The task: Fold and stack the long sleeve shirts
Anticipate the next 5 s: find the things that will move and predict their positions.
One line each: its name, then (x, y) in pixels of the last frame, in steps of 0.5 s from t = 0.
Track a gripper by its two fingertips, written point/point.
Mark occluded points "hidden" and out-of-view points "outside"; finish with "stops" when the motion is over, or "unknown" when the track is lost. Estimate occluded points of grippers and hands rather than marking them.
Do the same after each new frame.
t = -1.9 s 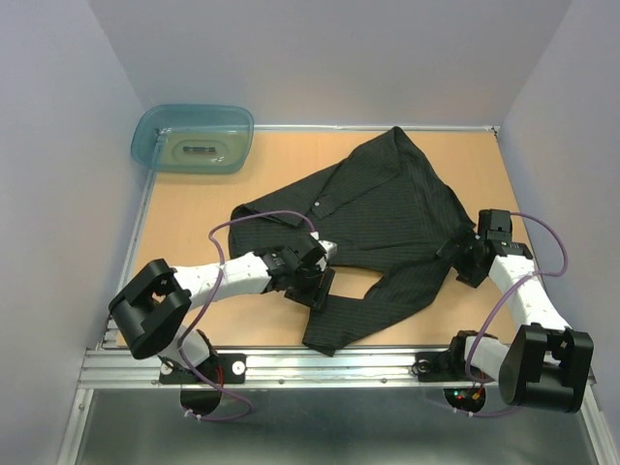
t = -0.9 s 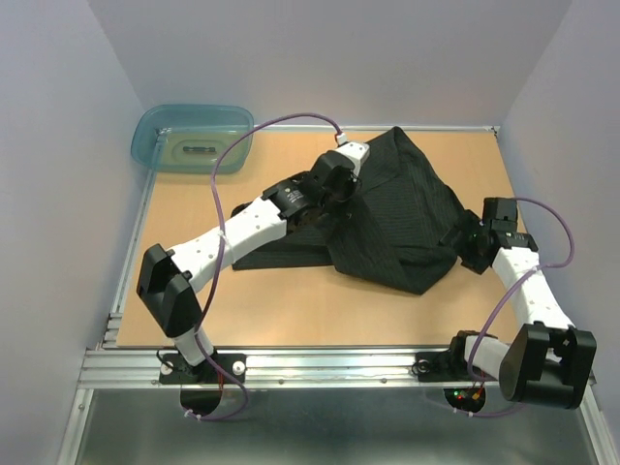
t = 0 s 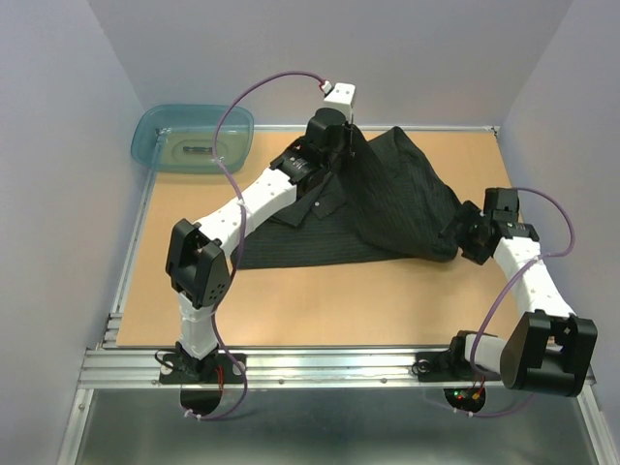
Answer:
robot's left gripper: (346, 133)/(346, 133) (350, 118)/(350, 118) (353, 118)/(353, 118) (359, 111)/(360, 111) (368, 138)/(374, 139) (308, 149)/(342, 146) (261, 247)/(288, 237) (254, 252)/(273, 236) (255, 251)/(274, 235) (255, 252)/(274, 235) (251, 258)/(270, 241)
robot's right gripper: (439, 235)/(460, 253) (436, 230)/(457, 247) (438, 224)/(458, 241) (435, 224)/(456, 241) (433, 224)/(445, 235) (407, 227)/(417, 236) (380, 230)/(389, 238) (400, 242)/(405, 251) (418, 226)/(425, 235) (449, 238)/(451, 250) (465, 225)/(466, 236)

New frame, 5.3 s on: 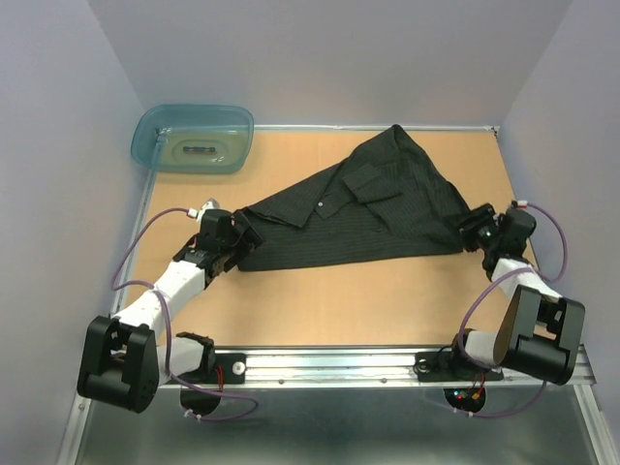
black pinstriped long sleeve shirt: (364, 207) (364, 207) (373, 214) (378, 218) (378, 218) (378, 218) (378, 218) (375, 217) stops
robot's left gripper: (242, 255)/(263, 238) (250, 260)/(274, 245) (241, 268)/(265, 251) (264, 222)/(295, 220) (295, 218)/(319, 227) (308, 220)/(324, 228) (313, 228)/(317, 230) (297, 188)/(298, 189) (264, 151)/(282, 154) (259, 156)/(289, 153) (264, 246)/(293, 243)
robot's right gripper: (444, 216)/(450, 227) (429, 233)/(439, 244) (444, 246)/(454, 258) (424, 228)/(440, 236) (381, 250)/(401, 251) (375, 257)/(395, 257) (374, 258)/(394, 258) (374, 257)/(395, 258) (374, 254)/(394, 254) (380, 250)/(401, 250) (378, 265)/(398, 265)

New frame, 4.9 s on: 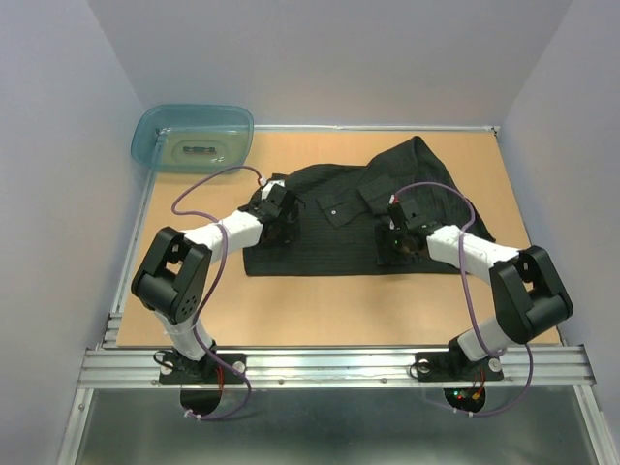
robot's left gripper: (264, 238)/(292, 236) (262, 261)/(290, 256) (258, 251)/(287, 245) (258, 252)/(288, 246) (258, 252)/(288, 247) (259, 254)/(289, 249) (258, 257)/(288, 252) (258, 259)/(288, 254) (269, 254)/(297, 243) (294, 255)/(320, 242) (319, 261)/(341, 251)
robot's right gripper: (378, 262)/(399, 262) (382, 271)/(402, 271) (418, 200)/(431, 207) (401, 192)/(413, 195) (381, 189)/(391, 189) (378, 194)/(390, 193) (380, 194)/(380, 194) (384, 172)/(384, 172) (354, 245)/(354, 245) (344, 257)/(357, 254) (366, 240)/(394, 239)

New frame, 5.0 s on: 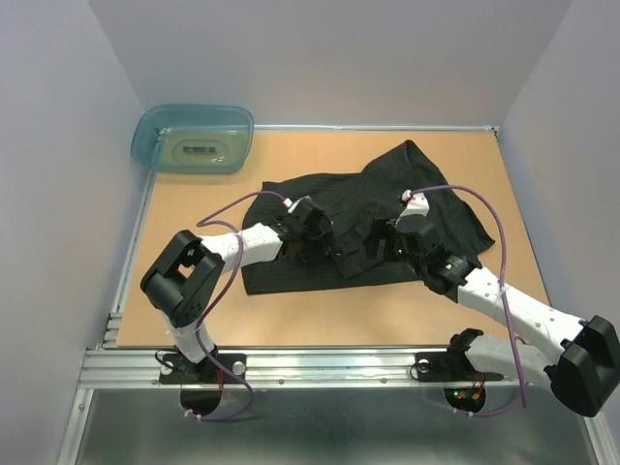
robot's left gripper: (319, 261)/(341, 251) (328, 260)/(344, 254) (330, 256)/(345, 251) (333, 251)/(344, 247) (335, 249)/(341, 248) (335, 248)/(335, 248) (317, 231)/(317, 231) (308, 224)/(308, 224) (297, 229)/(297, 229) (285, 232)/(285, 232) (278, 232)/(278, 232)
robot's right gripper: (366, 240)/(394, 240) (386, 248)/(417, 256) (395, 256)/(424, 267) (395, 265)/(423, 276) (395, 263)/(423, 274) (396, 261)/(424, 273) (404, 260)/(430, 275) (416, 230)/(442, 246) (417, 231)/(444, 247) (414, 234)/(441, 249) (414, 235)/(441, 249)

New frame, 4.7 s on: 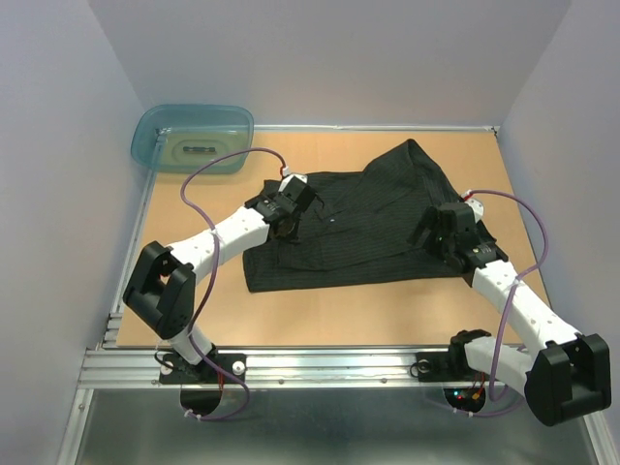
black pinstriped long sleeve shirt: (371, 224) (371, 224) (371, 224) (371, 224) (365, 227) (364, 228) (364, 231) (362, 250) (362, 265) stops
robot's left gripper: (281, 232)/(281, 232) (276, 233)/(277, 233) (261, 218)/(294, 220) (294, 247)/(319, 244) (288, 248)/(311, 239) (284, 235)/(313, 229) (282, 253)/(310, 254) (273, 282)/(302, 284) (292, 236)/(319, 234) (305, 249)/(324, 248) (310, 249)/(321, 248)
robot's right gripper: (414, 235)/(441, 249) (414, 235)/(441, 249) (395, 227)/(420, 239) (383, 218)/(397, 232) (432, 222)/(439, 239) (392, 206)/(416, 213) (382, 254)/(406, 255) (383, 291)/(408, 292) (376, 250)/(403, 251) (375, 280)/(398, 280) (374, 285)/(396, 286)

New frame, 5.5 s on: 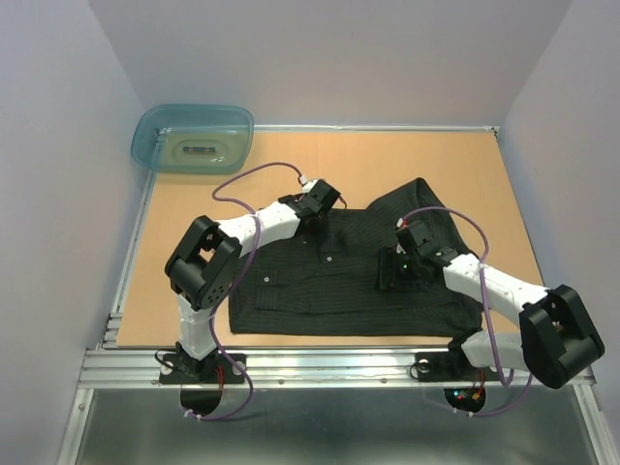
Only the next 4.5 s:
black pinstriped long sleeve shirt: (363, 265) (364, 258) (364, 257) stops
robot's left gripper: (322, 240)/(322, 240) (327, 159)/(327, 159) (298, 130)/(324, 125) (250, 165)/(280, 159) (243, 213)/(268, 210) (254, 214)/(272, 213) (264, 210)/(264, 210) (249, 187)/(262, 184) (240, 206)/(269, 199) (254, 246)/(277, 239)
robot's right gripper: (374, 288)/(397, 289) (374, 288)/(396, 290) (375, 276)/(399, 278) (409, 226)/(429, 233) (407, 232)/(427, 239) (406, 233)/(425, 240) (408, 235)/(426, 242) (410, 234)/(427, 243) (413, 228)/(431, 236) (419, 213)/(431, 220)

